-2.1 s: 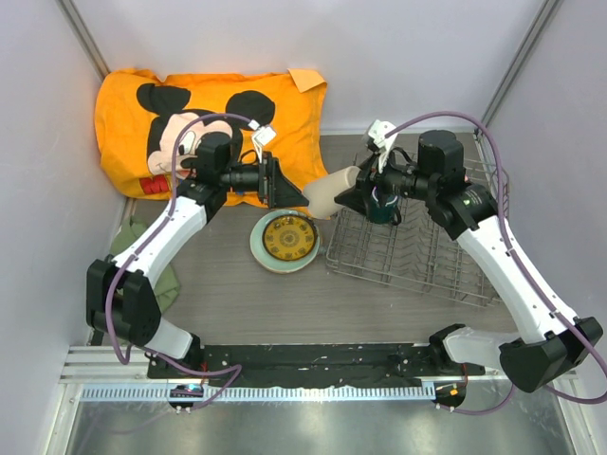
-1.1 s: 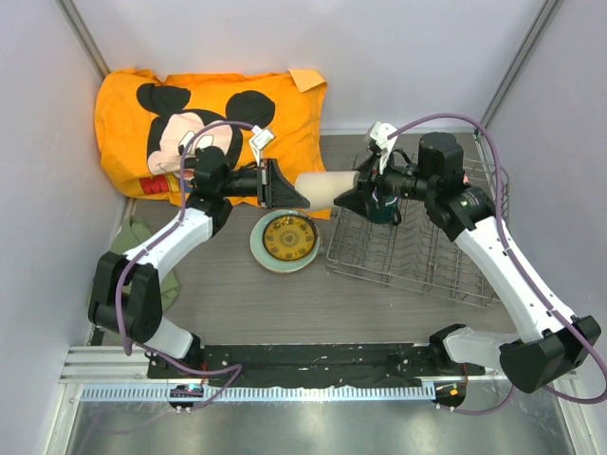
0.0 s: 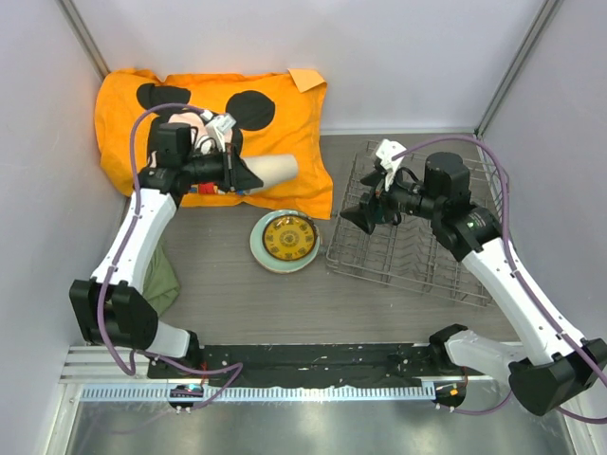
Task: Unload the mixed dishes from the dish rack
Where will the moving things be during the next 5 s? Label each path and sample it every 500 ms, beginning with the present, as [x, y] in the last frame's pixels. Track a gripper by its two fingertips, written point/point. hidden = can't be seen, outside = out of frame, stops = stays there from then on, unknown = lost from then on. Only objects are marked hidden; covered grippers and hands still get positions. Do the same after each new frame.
beige cup: [267, 173] [220, 208] [212, 225] [215, 228] stops
robot's left gripper: [262, 182]/[263, 182] [216, 221]/[217, 222] [212, 235]/[214, 236] [219, 235]/[220, 236] [216, 230]/[229, 243] [217, 212]/[237, 233] [220, 184]/[247, 206] [228, 178]/[255, 199] [231, 180]/[258, 201] stops
robot's right gripper: [341, 212]/[360, 181] [340, 214]/[358, 184] [341, 215]/[359, 186] [343, 217]/[362, 187] [350, 214]/[371, 186] [368, 212]/[393, 188] [384, 217]/[407, 200] [388, 224]/[407, 208] [390, 224]/[404, 213] [391, 224]/[400, 216] [393, 221]/[396, 219]

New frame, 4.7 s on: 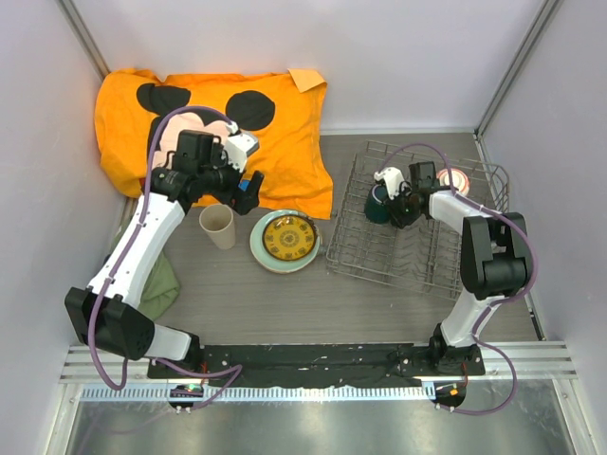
dark green mug: [381, 205] [381, 204] [377, 203] [373, 201] [367, 188] [360, 172] [352, 165] [348, 169] [344, 173] [346, 176] [348, 177]
robot's left gripper: [232, 182]/[259, 202] [233, 186]/[259, 205] [242, 185]/[267, 203] [252, 185]/[276, 202] [282, 185]/[306, 209] [305, 177]/[331, 204] [320, 178]/[343, 206] [321, 175]/[343, 201] [325, 173]/[343, 192] [331, 179]/[337, 187] [331, 182]/[336, 187]
robot's right gripper: [393, 223]/[398, 218] [394, 221]/[397, 218] [393, 206]/[396, 203] [386, 207]/[389, 205] [379, 182]/[382, 181] [373, 175]/[376, 175] [365, 168]/[368, 169] [362, 174]/[365, 175] [359, 181]/[360, 183] stops

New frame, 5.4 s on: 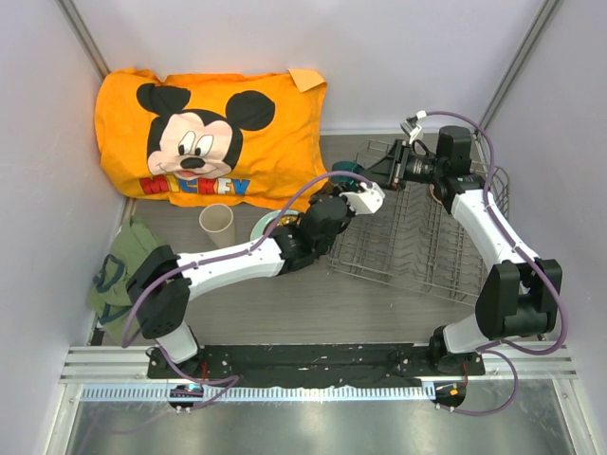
dark green mug: [348, 177] [345, 183] [330, 189] [295, 208] [236, 245] [219, 265] stops
robot's left gripper: [330, 183]/[334, 188] [329, 183]/[330, 184] [324, 183]/[325, 184] [290, 192]/[290, 193] [228, 225]/[228, 226] [207, 251]/[208, 252] [210, 261]/[210, 262] [211, 258]/[212, 258] [208, 257]/[208, 258] [205, 251]/[212, 262] [202, 226]/[220, 253]
robot's right gripper: [357, 179]/[359, 180] [354, 180]/[360, 185] [355, 177]/[362, 183] [361, 170]/[368, 176] [361, 170]/[368, 176] [362, 171]/[369, 176] [362, 171]/[370, 176] [363, 172]/[370, 177] [365, 171]/[373, 176] [371, 170]/[380, 175] [401, 161]/[427, 163]

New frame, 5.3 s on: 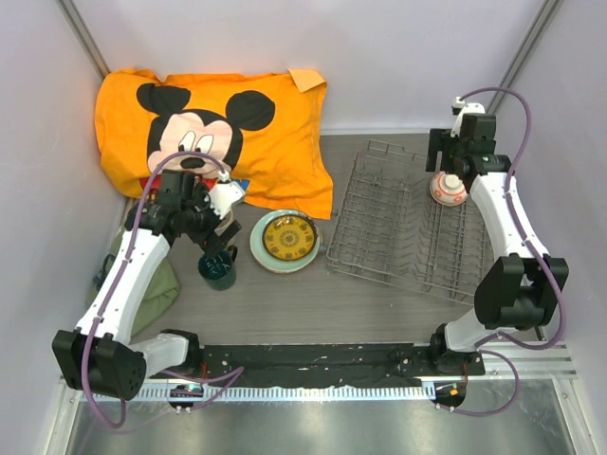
red and white patterned bowl: [448, 189] [448, 189] [450, 189] [451, 189] [451, 189] [447, 188] [430, 186] [407, 193] stops
robot's left gripper: [203, 219]/[225, 245] [209, 207]/[235, 229] [213, 206]/[238, 228] [214, 207]/[239, 229] [214, 208]/[239, 229] [217, 208]/[242, 228] [229, 204]/[252, 221] [281, 191]/[300, 206] [309, 195]/[328, 211] [329, 184]/[346, 207] [360, 180]/[372, 208]
robot's right gripper: [432, 162]/[464, 163] [441, 178]/[471, 176] [447, 179]/[471, 179] [448, 180]/[466, 179] [450, 180]/[467, 180] [447, 178]/[464, 179] [436, 172]/[453, 173] [413, 174]/[413, 174] [403, 186]/[408, 186] [420, 177]/[435, 174] [427, 193]/[443, 192]

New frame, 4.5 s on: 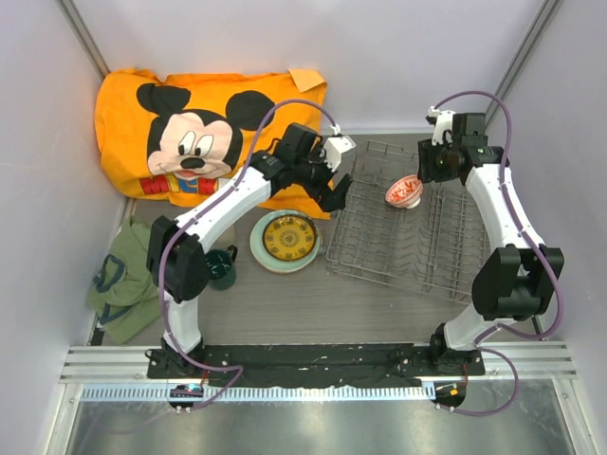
red and white patterned bowl: [404, 191] [404, 191] [404, 191] [404, 191] [405, 191] [405, 192] [404, 193] [398, 186] [371, 173] hidden hidden
robot's left gripper: [329, 184]/[346, 207] [360, 180]/[372, 208] [390, 181]/[395, 209] [403, 182]/[406, 209] [406, 191]/[408, 210] [408, 199]/[409, 207] [408, 207]/[408, 207] [402, 202]/[402, 203] [369, 187]/[369, 187] [292, 237]/[292, 238] [260, 285]/[260, 285]
robot's right gripper: [420, 177]/[435, 174] [427, 193]/[443, 192] [441, 194]/[457, 195] stops

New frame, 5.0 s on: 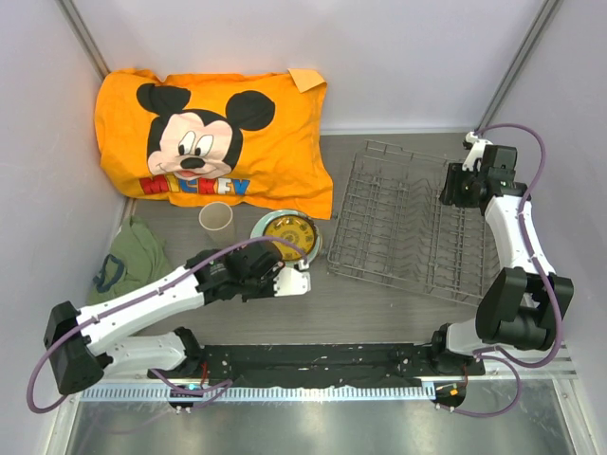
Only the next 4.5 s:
robot's left gripper: [262, 282]/[262, 283] [260, 298]/[260, 299] [264, 305]/[264, 306] [267, 305]/[267, 306] [268, 302]/[268, 306] [268, 287]/[270, 309] [262, 261]/[272, 297] [225, 203]/[254, 229] [179, 159]/[216, 161] [171, 152]/[207, 149]
robot's right gripper: [442, 198]/[457, 199] [443, 201]/[459, 202] [443, 203]/[458, 204] [443, 203]/[458, 204] [443, 203]/[458, 204] [443, 203]/[457, 204] [440, 202]/[460, 203] [436, 193]/[469, 196] [442, 151]/[478, 152] [433, 121]/[471, 120]

